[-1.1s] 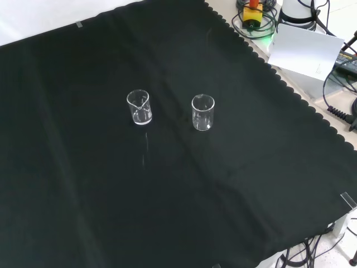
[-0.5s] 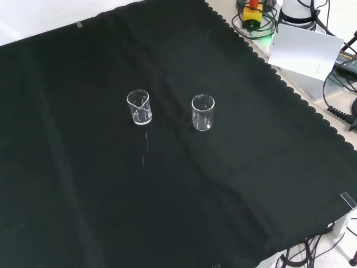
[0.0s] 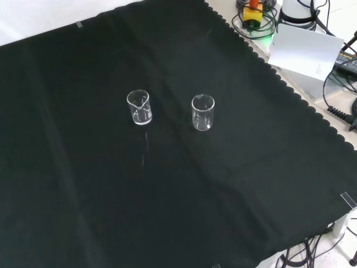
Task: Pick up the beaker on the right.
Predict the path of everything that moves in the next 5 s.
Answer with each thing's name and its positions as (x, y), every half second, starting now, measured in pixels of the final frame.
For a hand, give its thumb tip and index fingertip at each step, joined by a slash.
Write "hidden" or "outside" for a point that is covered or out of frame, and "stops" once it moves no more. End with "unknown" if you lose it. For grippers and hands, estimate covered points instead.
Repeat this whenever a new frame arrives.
white and black robot hand: outside outside outside (158, 46)/(118, 43) (152, 60)/(111, 58) (145, 71)/(104, 71) (147, 79)/(108, 81) (155, 85)/(116, 89) (155, 92)/(114, 94) (157, 96)/(117, 100) (157, 99)/(117, 104)

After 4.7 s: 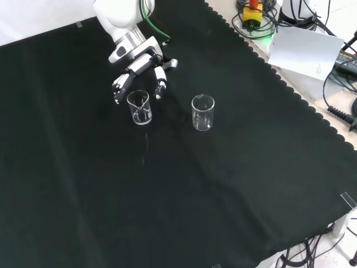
clear glass beaker with spout: (140, 107) (140, 107) (139, 107) (138, 107) (137, 107) (138, 108) (138, 108) (138, 107) (139, 107) (143, 107) (142, 96)
white and black robot hand: (158, 98)/(118, 103) (156, 100)/(117, 104) (154, 101)/(116, 106) (152, 102)/(114, 107) (152, 103)/(115, 108) (153, 104)/(116, 110) (154, 104)/(118, 111) (153, 104)/(122, 112) (155, 107)/(126, 117) (158, 107)/(131, 114) (157, 98)/(128, 102)

